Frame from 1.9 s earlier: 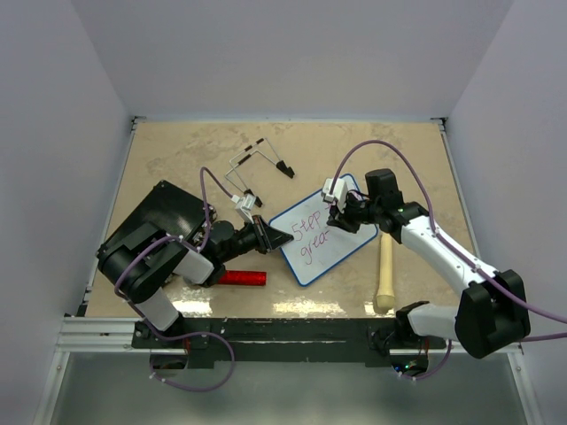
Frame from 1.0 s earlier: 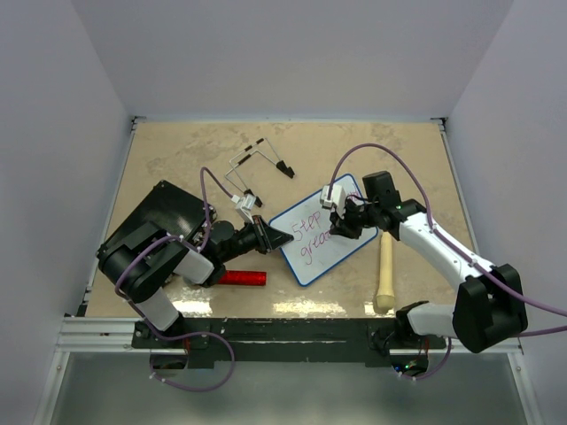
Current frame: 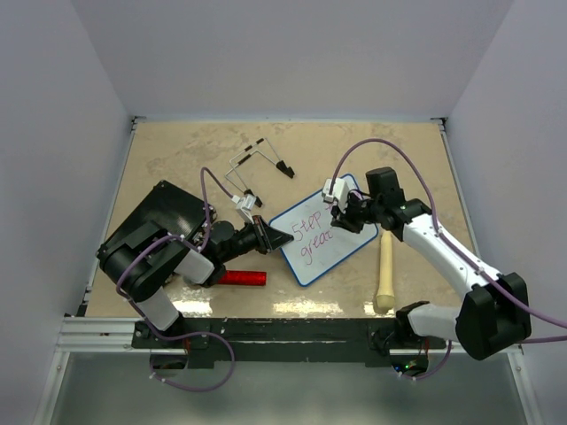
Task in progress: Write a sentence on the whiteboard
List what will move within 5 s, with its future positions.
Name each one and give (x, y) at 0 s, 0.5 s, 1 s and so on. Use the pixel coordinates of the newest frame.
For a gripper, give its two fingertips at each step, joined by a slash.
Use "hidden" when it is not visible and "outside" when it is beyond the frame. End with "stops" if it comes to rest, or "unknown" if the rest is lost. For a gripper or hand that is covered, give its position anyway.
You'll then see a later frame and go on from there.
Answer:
magenta marker pen: (347, 212) (345, 211) (346, 210) (352, 207) (358, 205) (360, 208) (360, 213) (356, 218) stops
robot's right gripper: (332, 222)/(333, 219) (329, 221)/(330, 218) (328, 222)/(329, 219) (330, 226)/(330, 223) (341, 211)/(342, 208) (344, 211)/(345, 208) (344, 216)/(345, 213) (341, 223)/(342, 219) (339, 226)/(339, 223) stops

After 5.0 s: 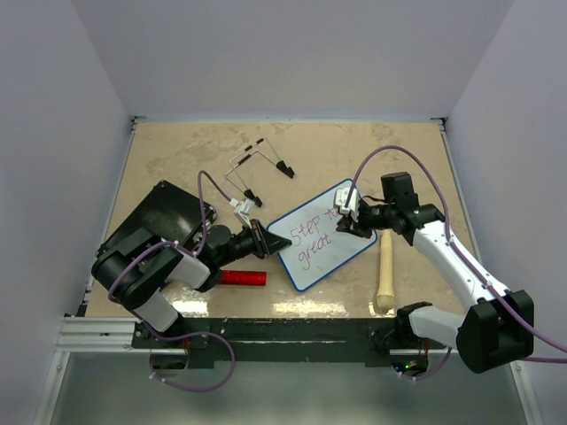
robot's right gripper: (337, 228)/(338, 224) (338, 227)/(339, 224) (339, 228)/(340, 225) (339, 227)/(340, 224) (339, 226)/(339, 223) (331, 231)/(331, 228) (331, 231)/(332, 228) (332, 228)/(333, 225) (332, 228)/(332, 225) (332, 229)/(332, 226) (334, 238)/(334, 235)

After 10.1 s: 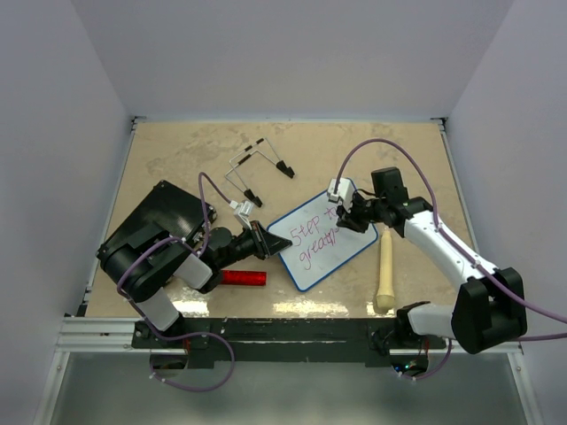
magenta marker pen: (352, 212) (355, 210) (358, 208) (358, 208) (358, 209) (359, 209) (361, 206) stops
robot's right gripper: (338, 223)/(339, 220) (343, 223)/(344, 221) (346, 216)/(347, 213) (344, 215)/(346, 213) (344, 219)/(345, 216) (346, 223)/(347, 220) (345, 218)/(346, 215) (349, 209)/(351, 207) stops

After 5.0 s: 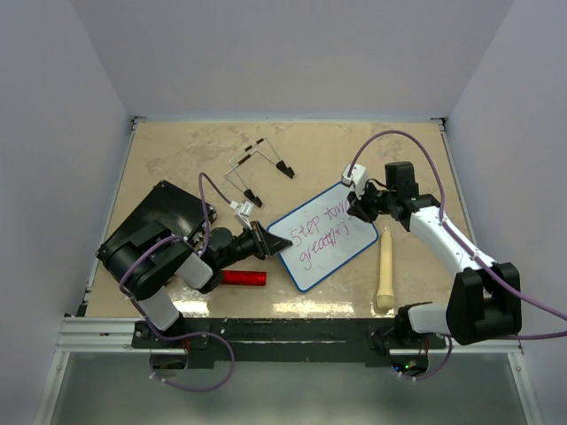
blue-framed whiteboard: (323, 234) (323, 234) (323, 234) (323, 234) (324, 234) (325, 236) (316, 214) (287, 165) (258, 145) (252, 150) (253, 155)
magenta marker pen: (361, 202) (360, 203) (360, 206) (361, 206) (364, 204) (373, 194) (374, 207) (373, 217) stops
robot's left gripper: (291, 243)/(291, 243) (291, 243)/(291, 243) (291, 243)/(291, 243) (291, 243)/(291, 243) (291, 243)/(291, 243) (291, 243)/(292, 243) (290, 229)/(290, 229) (270, 175)/(271, 176) (226, 146)/(226, 146) (227, 159)/(227, 159) (222, 163)/(224, 163)
robot's right gripper: (349, 211)/(350, 208) (346, 212)/(348, 209) (347, 216)/(348, 213) (350, 216)/(351, 214) (346, 222)/(348, 219) (354, 192)/(356, 189) (355, 214)/(356, 210) (355, 223)/(355, 219) stops

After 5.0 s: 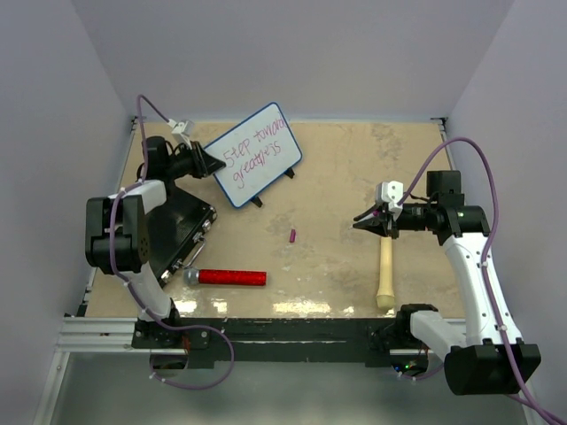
magenta marker pen: (373, 218) (373, 218) (373, 218) (372, 213) (371, 208) (371, 207) (371, 207) (367, 206) (349, 207) (337, 210) (335, 211)
magenta marker cap: (292, 236) (292, 236) (292, 236) (292, 236) hidden hidden hidden hidden (299, 240) (305, 234) (307, 235)
robot's left gripper: (222, 163)/(225, 164) (215, 168)/(222, 168) (178, 151)/(199, 150) (253, 177)/(269, 181) (290, 239)/(300, 242) (293, 229)/(299, 232) (290, 234)/(294, 236) (292, 237)/(293, 238) (295, 243)/(295, 244) (306, 233)/(306, 234) (308, 237)/(308, 238)
robot's right gripper: (354, 223)/(354, 220) (354, 223)/(354, 220) (354, 223)/(355, 220) (354, 218)/(354, 214) (354, 212)/(355, 209) (354, 213)/(355, 210) (354, 213)/(355, 210) (351, 213)/(352, 210) (334, 209)/(335, 207) (322, 213)/(323, 211) (320, 215)/(321, 213)

